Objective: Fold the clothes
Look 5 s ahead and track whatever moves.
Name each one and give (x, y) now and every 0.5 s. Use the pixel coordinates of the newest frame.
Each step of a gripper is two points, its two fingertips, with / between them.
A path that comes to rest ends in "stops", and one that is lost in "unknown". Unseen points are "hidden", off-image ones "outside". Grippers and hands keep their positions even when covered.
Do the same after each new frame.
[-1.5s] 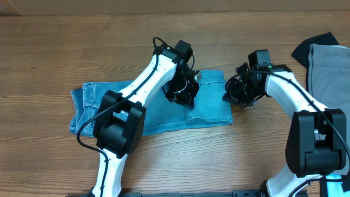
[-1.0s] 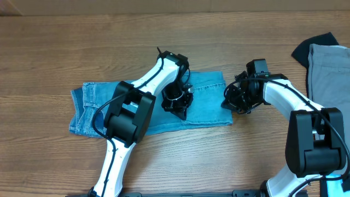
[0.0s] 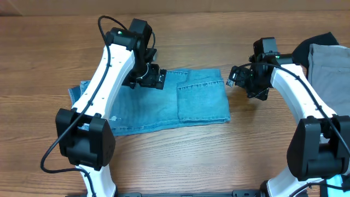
blue denim jeans: (150, 103) (150, 103) (150, 103) (150, 103) (158, 104) (168, 103) (171, 102) (164, 102) stops
robot's left gripper: (134, 86)/(160, 89) (120, 89)/(146, 88) (122, 95)/(147, 94) (123, 94)/(148, 94) (123, 94)/(148, 93) (130, 92)/(155, 90) (131, 79)/(156, 78) (129, 80)/(155, 79) (125, 80)/(150, 78) (164, 70)/(164, 70) (185, 77)/(185, 77)
robot's right gripper: (228, 83)/(250, 93) (231, 80)/(252, 89) (219, 92)/(237, 100) (211, 101)/(218, 103) (229, 104)/(229, 105) (248, 95)/(248, 95) (217, 93)/(217, 93) (186, 97)/(192, 97) (182, 99)/(193, 101) (196, 102)/(196, 102) (194, 123)/(194, 123)

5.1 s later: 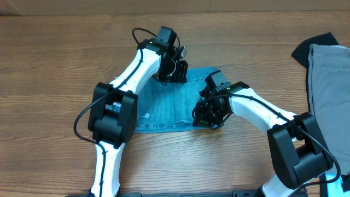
robot's left gripper: (185, 80)/(185, 80) (177, 81)/(177, 81) (185, 88)/(185, 88) (177, 112)/(177, 112) (166, 108)/(166, 108) (177, 81)/(177, 81) (183, 90)/(183, 90) (170, 79)/(171, 79) (182, 97)/(182, 97) (181, 111)/(183, 110) (168, 116)/(168, 116)
robot's right gripper: (194, 125)/(194, 125) (201, 119)/(201, 119) (210, 97)/(212, 98) (209, 98)/(211, 100) (218, 102)/(218, 102) (210, 102)/(213, 103) (213, 121)/(213, 121) (216, 85)/(221, 87) (211, 73)/(215, 75) (210, 81)/(212, 82) (222, 85)/(222, 85)

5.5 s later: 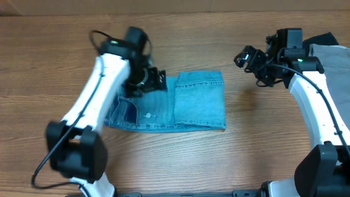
blue denim jeans: (166, 102) (166, 102) (166, 102) (166, 102) (166, 102) (167, 102) (167, 102) (165, 102) (162, 101) (154, 99) (145, 96)
robot's left gripper: (141, 95)/(165, 90) (92, 94)/(116, 83) (90, 98)/(114, 89) (102, 102)/(122, 96) (106, 105)/(125, 99) (120, 102)/(124, 101) (114, 109)/(115, 109) (100, 87)/(101, 87) (146, 86)/(147, 86) (144, 78)/(145, 78) (107, 78)/(108, 78)
robot's right gripper: (236, 60)/(256, 73) (262, 65)/(284, 80) stops

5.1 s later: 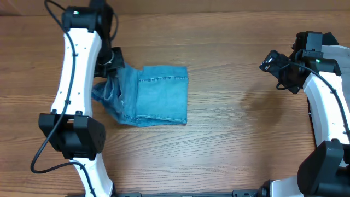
blue denim jeans: (143, 95) (153, 95) (164, 96) (170, 96) (171, 96) (172, 96) (172, 95) stops
robot's left gripper: (113, 78)/(113, 77) (146, 67)/(147, 67) (167, 70)/(168, 70) (182, 80)/(186, 81) (191, 85)/(197, 86) (206, 86)/(212, 88) (176, 57)/(176, 57) (190, 78)/(190, 78) (208, 93)/(208, 93) (208, 71)/(208, 71) (183, 64)/(183, 64)

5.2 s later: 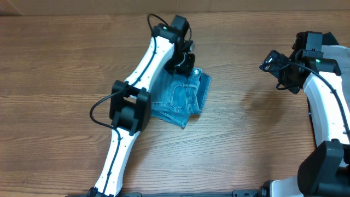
blue denim jeans: (175, 95) (178, 96) (180, 97) (180, 97) (177, 99) (177, 100) (177, 100) (177, 100) (170, 98) (136, 89) (101, 79)
robot's left gripper: (189, 74)/(189, 74) (197, 83)/(197, 83) (194, 83)/(194, 83) (183, 112)/(183, 112) (178, 122)/(178, 122) (163, 86)/(184, 89) (140, 72)/(162, 71) (149, 83)/(168, 83) (151, 87)/(164, 87) (160, 87)/(161, 87) (107, 74)/(108, 74)

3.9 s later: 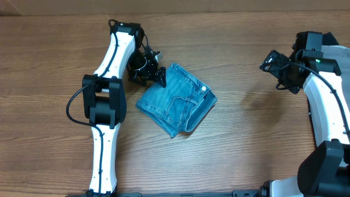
blue denim jeans: (177, 100) (142, 91) (108, 81) (81, 74) (81, 75) (82, 77) (82, 78) (82, 78) (82, 77) (83, 77) (85, 71)
robot's left gripper: (147, 85)/(165, 86) (160, 88)/(161, 88) (129, 74)/(130, 74) (48, 101)/(51, 89) (44, 117)/(46, 106) (68, 105)/(70, 92) (63, 104)/(67, 90) (53, 95)/(53, 95) (80, 108)/(80, 108) (80, 117)/(80, 117) (94, 98)/(94, 98)

